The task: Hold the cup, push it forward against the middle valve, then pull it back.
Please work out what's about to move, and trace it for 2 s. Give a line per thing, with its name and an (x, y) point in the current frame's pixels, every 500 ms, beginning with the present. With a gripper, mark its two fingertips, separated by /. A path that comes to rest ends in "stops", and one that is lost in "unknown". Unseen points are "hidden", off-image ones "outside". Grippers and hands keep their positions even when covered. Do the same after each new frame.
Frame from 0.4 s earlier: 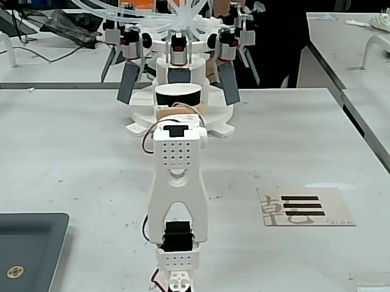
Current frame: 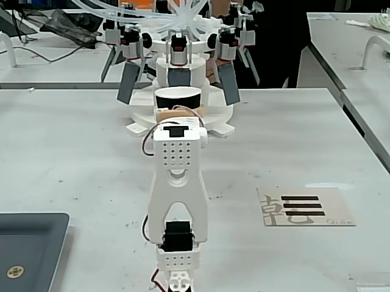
robot gripper: (157, 111)/(202, 108) (157, 116)/(203, 114) (157, 110)/(202, 108) (158, 110)/(202, 108) (157, 119)/(203, 116)

